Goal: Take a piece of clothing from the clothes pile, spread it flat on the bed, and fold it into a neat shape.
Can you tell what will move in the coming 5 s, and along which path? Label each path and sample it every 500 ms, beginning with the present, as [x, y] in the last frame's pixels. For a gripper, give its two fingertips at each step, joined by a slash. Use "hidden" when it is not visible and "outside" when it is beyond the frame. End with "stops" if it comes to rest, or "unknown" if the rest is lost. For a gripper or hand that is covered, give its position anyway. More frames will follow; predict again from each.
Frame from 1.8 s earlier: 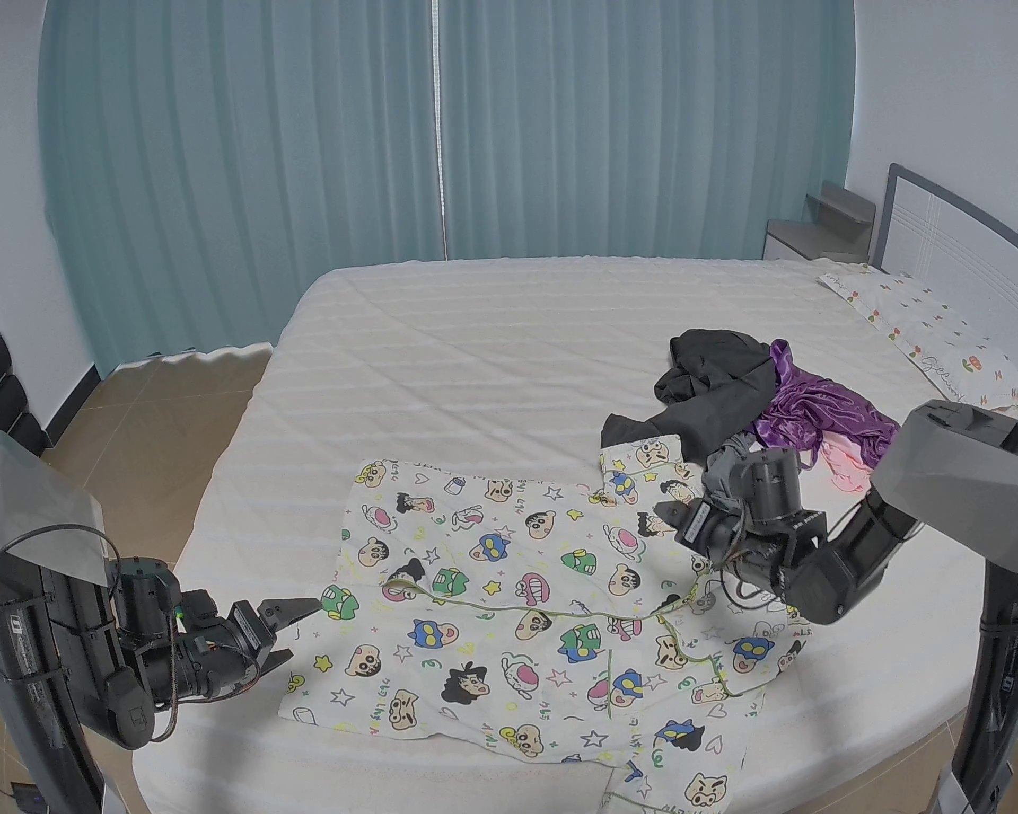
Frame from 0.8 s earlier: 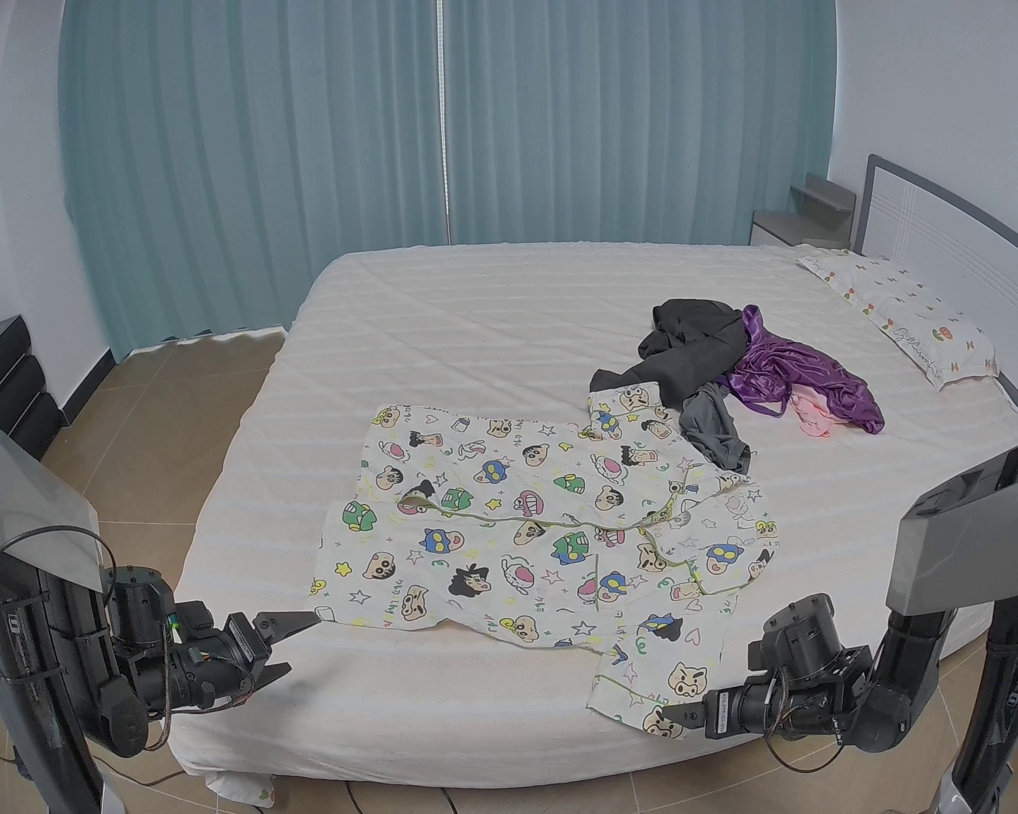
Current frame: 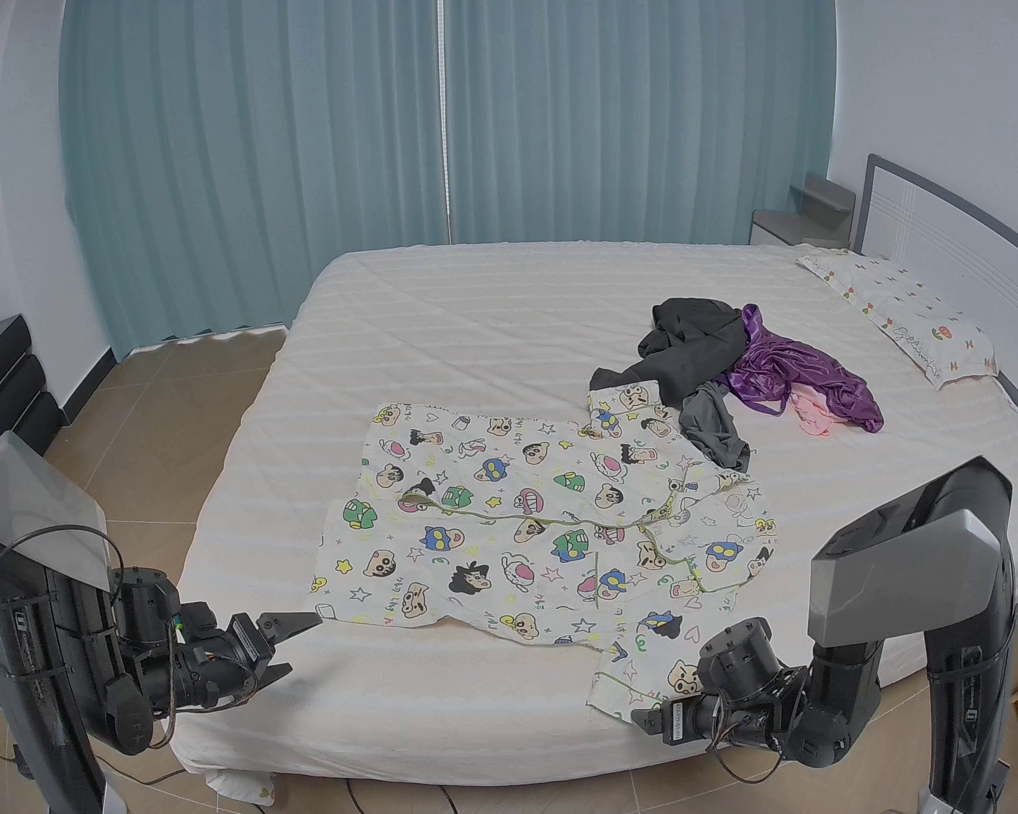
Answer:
white cartoon-print pajama shirt: [550, 534] [550, 534] [552, 534] [552, 536] [552, 536] [552, 537] [549, 550] [545, 569] [545, 567] [545, 561] [545, 546]
robot's left gripper: [288, 665]/[317, 619] [285, 666]/[321, 628] [292, 631]/[335, 596] [312, 620]/[362, 591] [326, 609]/[353, 598] [329, 617]/[331, 616] [304, 654]/[307, 653] [292, 698]/[294, 698] [287, 704]/[290, 703] [293, 634]/[296, 633] [310, 561]/[312, 560]
robot's right gripper: [638, 710]/[705, 697] [683, 704]/[686, 703] [719, 695]/[723, 695] [725, 692]/[729, 691] [726, 690]/[730, 690] [733, 696]/[736, 695] [750, 706]/[754, 705] [755, 723]/[759, 722] [749, 715]/[752, 714] [748, 661]/[751, 660] [757, 625]/[760, 625]

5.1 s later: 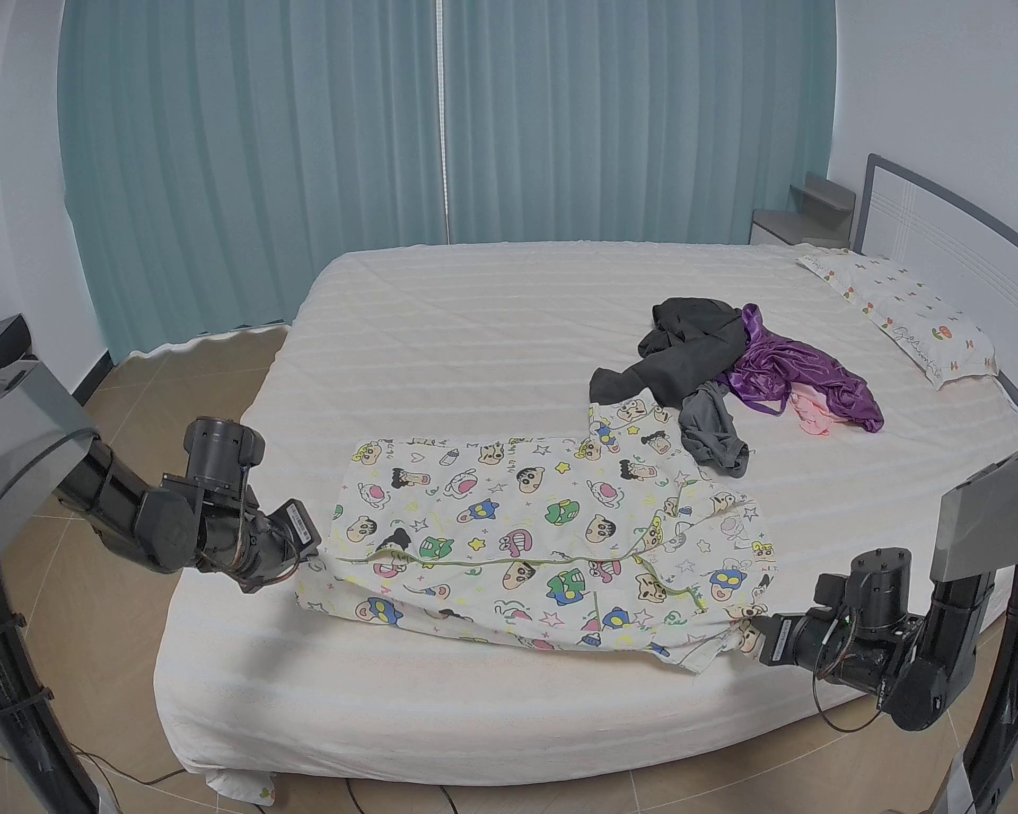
robot's left gripper: [311, 549]/[313, 547] [311, 515]/[313, 513] [323, 516]/[325, 515] [321, 527]/[344, 508] [301, 534]/[344, 490] [271, 567]/[305, 508] [264, 583]/[291, 519] [264, 589]/[291, 526] stops
robot's right gripper: [755, 613]/[758, 613] [742, 564]/[745, 564] [729, 548]/[732, 548] [724, 545]/[741, 548] [726, 518]/[772, 549] [699, 516]/[737, 566] [662, 525]/[700, 575] [666, 539]/[706, 586] [690, 556]/[699, 566] [696, 557]/[698, 559] [674, 554]/[676, 556]

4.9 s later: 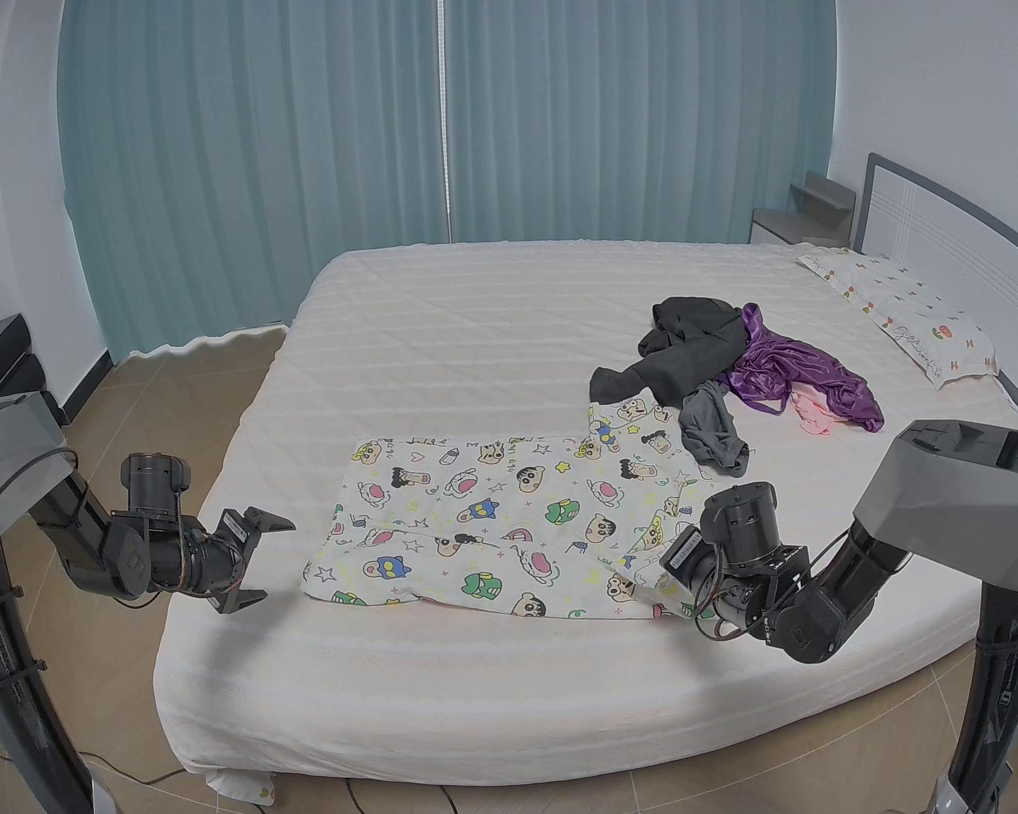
robot's right gripper: [678, 555]/[680, 557] [668, 567]/[671, 569] [640, 581]/[707, 608] [658, 574]/[713, 616] [669, 553]/[720, 598] [683, 549]/[745, 581] [660, 573]/[723, 603] [652, 572]/[713, 602] [681, 556]/[739, 589] [713, 551]/[772, 586] [715, 560]/[772, 594]

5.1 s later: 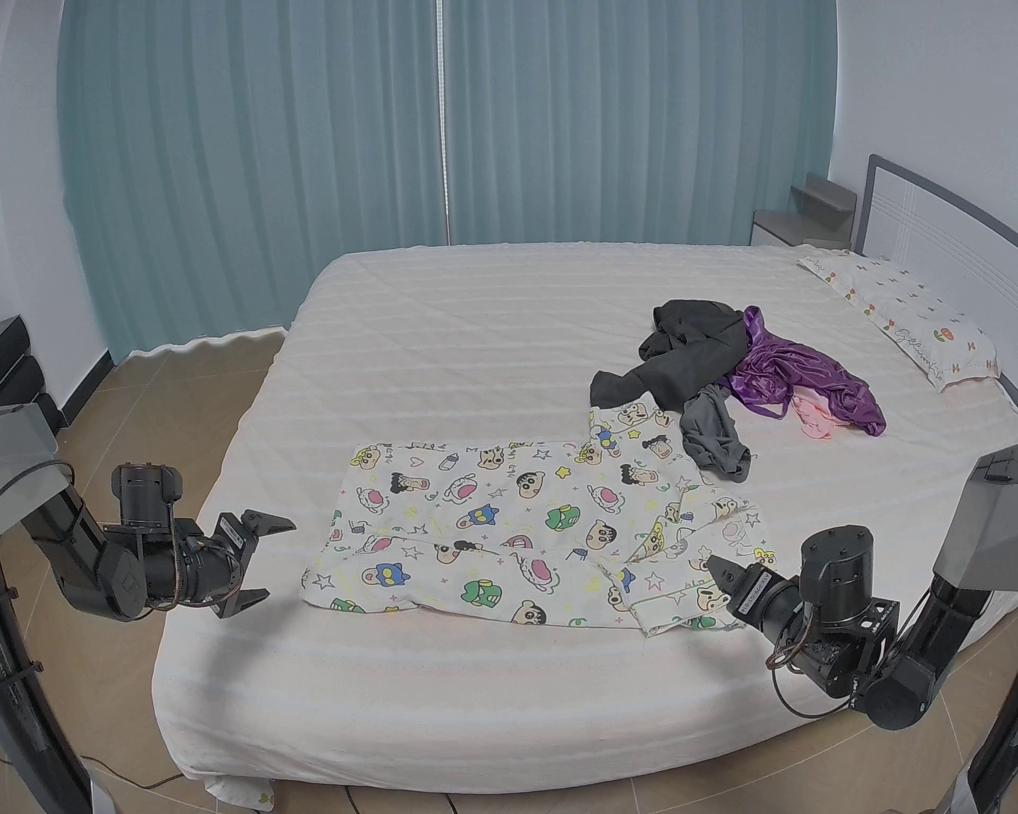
white cartoon-print pajama shirt: [542, 531] [542, 554] [542, 576] [542, 585] stops
robot's left gripper: [268, 592]/[293, 529] [268, 589]/[295, 530] [264, 564]/[311, 544] [279, 595]/[323, 599] [289, 612]/[331, 617] [304, 622]/[324, 625] [306, 630]/[308, 631] [296, 642]/[298, 642] [289, 648]/[297, 649] [267, 644]/[312, 647] [267, 635]/[296, 625]
robot's right gripper: [713, 559]/[770, 594] [715, 556]/[771, 591] [707, 570]/[762, 602] [702, 587]/[757, 616] [700, 595]/[755, 623] [699, 596]/[754, 624] [700, 594]/[755, 623] [701, 596]/[756, 624] [701, 598]/[756, 626] [720, 604]/[770, 627] [713, 614]/[757, 630]

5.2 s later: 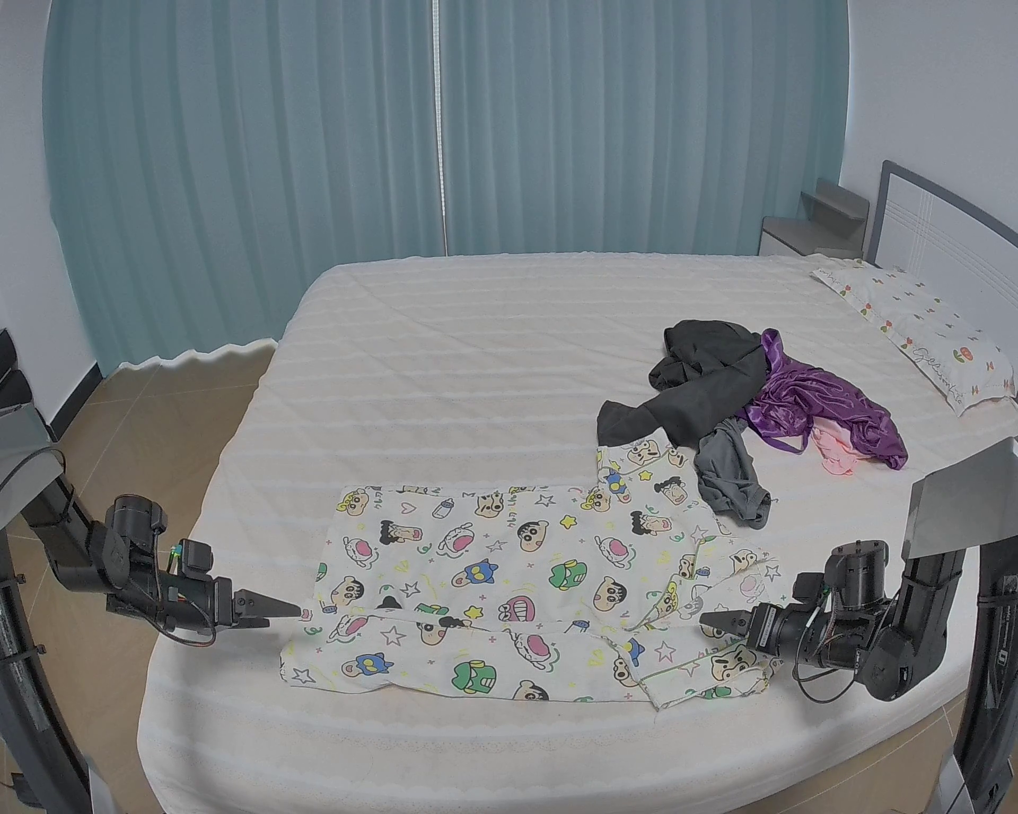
white cartoon-print pajama shirt: [539, 588] [539, 588] [541, 587] [542, 586] [542, 585] [542, 585] [542, 585] [542, 601] [530, 608] [517, 616] [509, 620]
robot's left gripper: [268, 619]/[298, 608] [280, 602]/[320, 598] [291, 605]/[335, 604] [313, 605]/[316, 605] [313, 598]/[315, 598] [308, 595]/[318, 593] [273, 597]/[311, 572] [264, 594]/[299, 568] [268, 604]/[304, 578] [268, 602]/[304, 577] [267, 491]/[308, 472]
robot's right gripper: [701, 617]/[746, 632] [712, 630]/[715, 631] [716, 603]/[718, 604] [720, 583]/[722, 584] [698, 590]/[744, 603] [704, 592]/[750, 605] [716, 590]/[763, 603] [711, 591]/[760, 603] stops

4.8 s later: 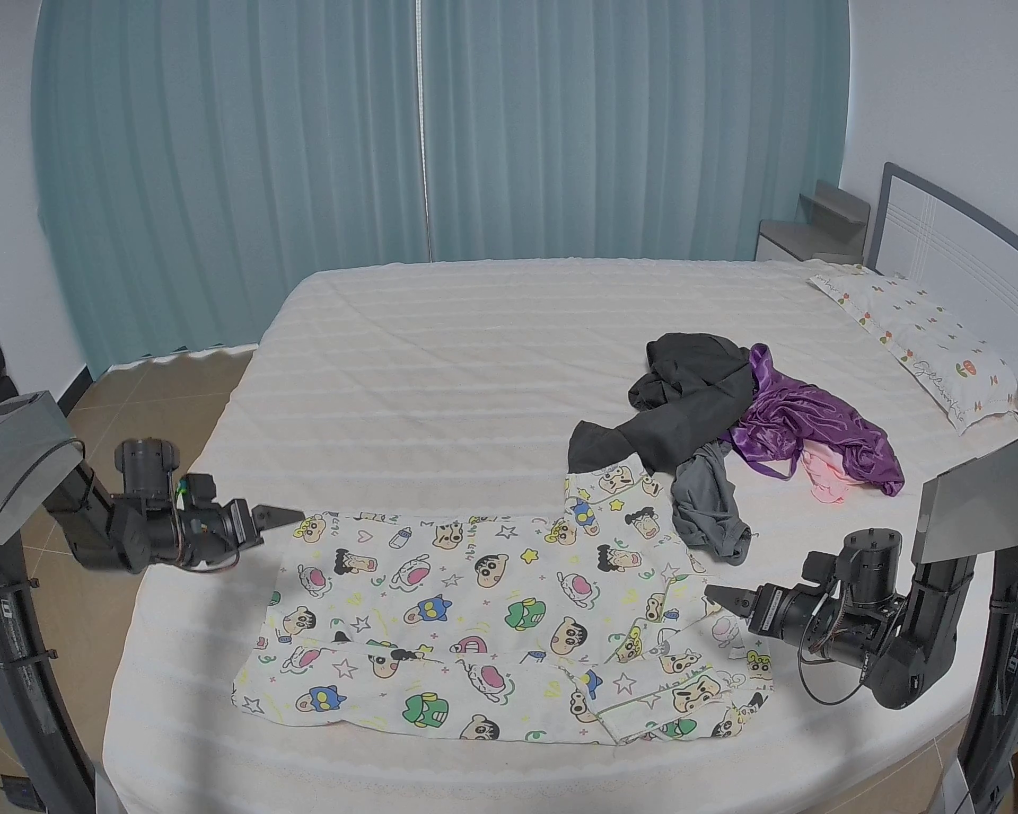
robot's left gripper: [261, 529]/[301, 506] [283, 506]/[326, 492] [294, 524]/[337, 511] [318, 529]/[327, 526] [316, 531]/[318, 530] [301, 517]/[303, 516] stops
robot's right gripper: [708, 589]/[757, 601] [702, 595]/[751, 606] [695, 601]/[745, 611] [684, 594]/[734, 603] [662, 547]/[715, 562] [636, 507]/[691, 525] [627, 492]/[682, 510] [651, 481]/[708, 501] [646, 460]/[703, 484] [622, 478]/[679, 500] [618, 494]/[671, 513]

